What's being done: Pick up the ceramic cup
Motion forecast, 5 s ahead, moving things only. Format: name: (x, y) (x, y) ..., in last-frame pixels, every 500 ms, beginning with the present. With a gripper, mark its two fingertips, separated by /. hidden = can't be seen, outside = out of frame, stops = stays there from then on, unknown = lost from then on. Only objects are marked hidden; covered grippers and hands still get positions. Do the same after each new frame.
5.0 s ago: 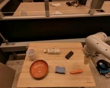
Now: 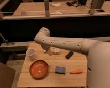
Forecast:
robot's right gripper: (50, 55)/(43, 46) (45, 55)/(38, 47) (42, 55)/(34, 48) (41, 56)/(33, 48) (40, 56)/(32, 50) (39, 57)/(31, 50) (39, 57)/(31, 51) (38, 58)/(30, 52) (38, 58)/(30, 52) (36, 58)/(30, 53) (35, 55)/(33, 54)

